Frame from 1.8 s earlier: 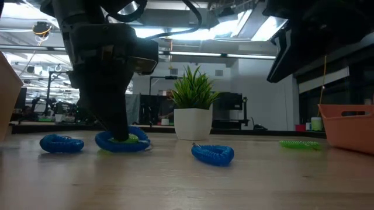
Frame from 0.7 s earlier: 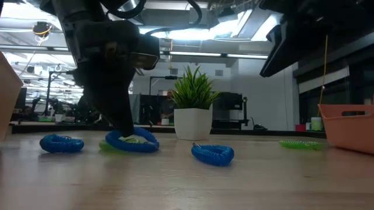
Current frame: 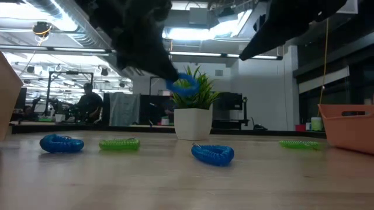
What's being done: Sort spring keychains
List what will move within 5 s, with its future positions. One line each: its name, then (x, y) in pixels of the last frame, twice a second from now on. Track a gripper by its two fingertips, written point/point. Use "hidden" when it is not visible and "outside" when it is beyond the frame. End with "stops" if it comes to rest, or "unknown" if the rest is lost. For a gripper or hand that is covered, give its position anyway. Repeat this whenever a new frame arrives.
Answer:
blue spring keychain: (182, 85) (205, 58) (202, 61) (200, 64) (197, 62) (197, 61) (200, 62) (202, 59) (208, 59) (243, 57) (318, 36)
robot's left gripper: (176, 81)/(176, 81) (198, 55)/(199, 55) (197, 57)/(197, 57) (193, 61)/(194, 60) (193, 61)/(193, 61) (192, 62)/(192, 62) (195, 57)/(196, 57) (197, 55)/(198, 54) (199, 55)/(200, 54) (195, 56)/(202, 52) (196, 57)/(203, 52)
robot's right gripper: (244, 57)/(241, 59) (229, 60)/(227, 61) (225, 59)/(224, 61) (222, 66)/(221, 68) (215, 66)/(215, 68) (210, 58)/(210, 64) (202, 51)/(207, 64) (205, 57)/(207, 62) (208, 58)/(209, 59) (238, 64)/(238, 65) (316, 26)/(315, 27)

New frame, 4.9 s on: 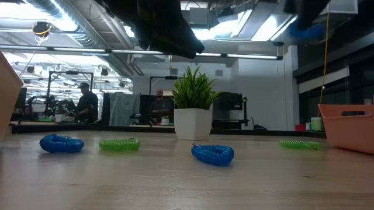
blue spring keychain: (307, 32) (361, 52) hidden hidden hidden hidden hidden hidden hidden hidden hidden
green spring keychain: (119, 145) (119, 145) (119, 145) (119, 145) (119, 145) (119, 145) (119, 145) (119, 145) (121, 145) (128, 143) (154, 115)
robot's left gripper: (196, 56)/(203, 52) (196, 57)/(203, 52) (196, 56)/(203, 52) (196, 57)/(203, 52) (190, 70)/(194, 60) (147, 105)/(147, 98) (131, 117)/(129, 115) (124, 131)/(121, 131) (124, 148)/(122, 150) (127, 149)/(127, 149) (150, 116)/(150, 116)
robot's right gripper: (297, 34)/(297, 34) (366, 41)/(365, 41) outside outside outside (324, 89)/(319, 91) (258, 49)/(255, 55) (254, 63)/(251, 67) (249, 80)/(246, 81) (242, 83)/(240, 84) (240, 82)/(238, 83)

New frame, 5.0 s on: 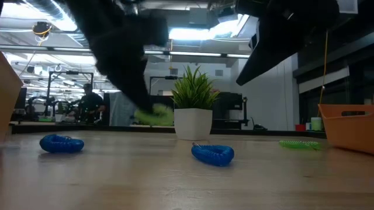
green spring keychain: (154, 115) (154, 51) (153, 1) hidden hidden hidden hidden hidden hidden hidden hidden
robot's left gripper: (150, 116)/(150, 116) (166, 46)/(166, 46) outside outside outside outside outside (72, 42)/(71, 33) (123, 40)/(125, 31) (115, 87)/(116, 82) (98, 116)/(96, 113)
robot's right gripper: (240, 82)/(238, 83) (245, 93)/(243, 94) (247, 94)/(244, 94) (247, 94)/(244, 94) (247, 94)/(244, 94) (246, 94)/(244, 94) (247, 94)/(244, 94) (244, 93)/(241, 93) (249, 94)/(245, 96) stops

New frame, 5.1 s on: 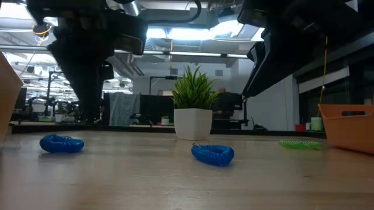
blue spring keychain: (61, 144) (61, 144) (60, 143) (59, 143) (57, 142) (89, 121) (109, 67) (127, 18) (143, 10) (149, 5) (155, 0)
robot's left gripper: (96, 116)/(93, 114) (84, 122)/(80, 121) (64, 154)/(57, 156) (64, 155)/(61, 156) (68, 153)/(67, 153) (103, 128)/(102, 128) (115, 89)/(114, 90) (133, 22)/(133, 21) (151, 7)/(152, 7) outside outside
robot's right gripper: (249, 95)/(244, 95) (249, 95)/(244, 95) (248, 95)/(244, 96) (248, 95)/(244, 96) (248, 95)/(244, 96) (248, 95)/(244, 96) (248, 95)/(244, 96) (231, 79)/(228, 82) outside/(178, 3) outside/(170, 8) outside/(168, 3)

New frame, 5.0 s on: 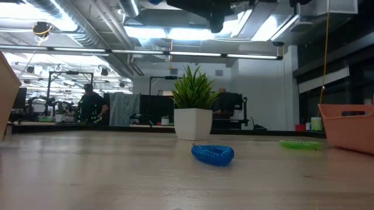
blue spring keychain: (155, 0) (157, 0) (162, 4) (169, 21) (191, 30) (229, 19) (276, 24) (312, 43) (320, 43) (373, 57) hidden
robot's left gripper: outside outside (163, 1)/(164, 2) (163, 15)/(167, 14) (157, 0)/outside (148, 0)/outside stops
robot's right gripper: outside/(168, 3) outside (166, 7)/(167, 9) (171, 22)/(171, 23) (194, 29)/(194, 29) (231, 19)/(231, 20) (276, 22)/(276, 23) (313, 40)/(313, 41) (320, 39)/(319, 40) outside outside

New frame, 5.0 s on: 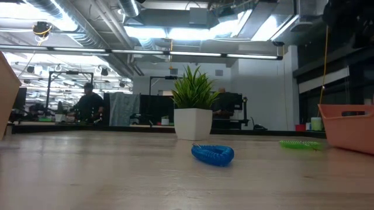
green spring keychain: (300, 145) (300, 145) (300, 145) (300, 145) (300, 145) (300, 145) (300, 145) (300, 145) (301, 141) (303, 133) (289, 101)
robot's left gripper: (146, 1)/outside (146, 1)/outside (146, 1)/outside outside (172, 20)/(170, 12) (169, 29)/(167, 21) (165, 29)/(162, 21) (154, 20)/(150, 11) (150, 23)/(146, 15) (149, 26)/(146, 18) (141, 14)/(140, 12)
robot's right gripper: outside outside outside (367, 54)/(361, 61) (327, 50)/(323, 56) (299, 57)/(295, 63) (296, 110)/(291, 109) (301, 139)/(296, 136) (303, 149)/(300, 147) (312, 145)/(312, 145) (297, 109)/(297, 109)

